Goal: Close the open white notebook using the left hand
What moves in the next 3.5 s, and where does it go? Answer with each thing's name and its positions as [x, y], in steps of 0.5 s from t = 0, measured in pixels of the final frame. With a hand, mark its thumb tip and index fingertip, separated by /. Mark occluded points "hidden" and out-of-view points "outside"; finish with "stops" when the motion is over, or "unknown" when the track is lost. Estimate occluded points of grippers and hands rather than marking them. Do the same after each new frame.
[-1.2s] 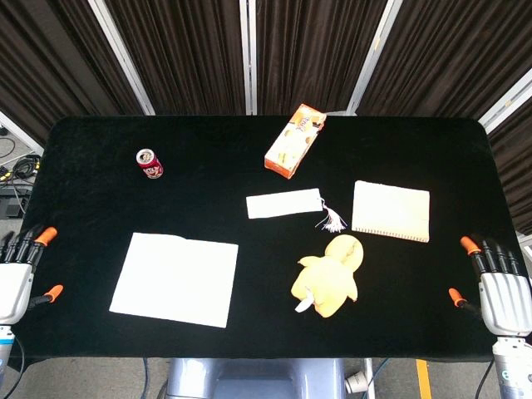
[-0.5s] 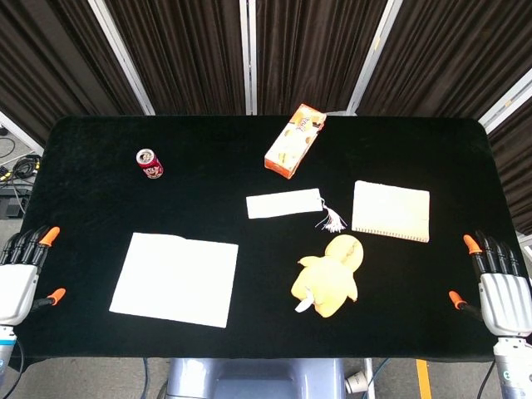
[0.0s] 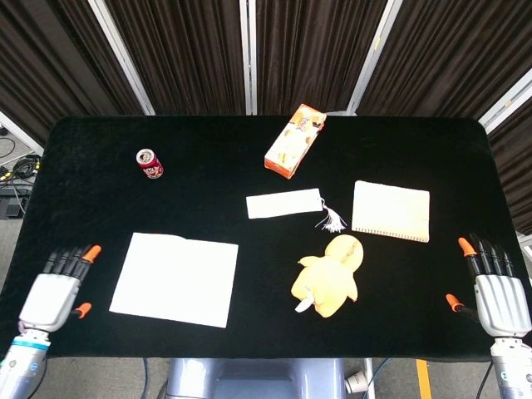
white notebook: [176, 279] [176, 279] [176, 279] [180, 273] [185, 262] [195, 272] [198, 274] [200, 277]
left hand: [89, 306]/[99, 248] [118, 314]/[137, 262] [129, 317]/[150, 267] [134, 306]/[155, 262] [139, 288]/[160, 253] [158, 293]/[182, 260] [137, 291]/[155, 252] [125, 293]/[139, 249]

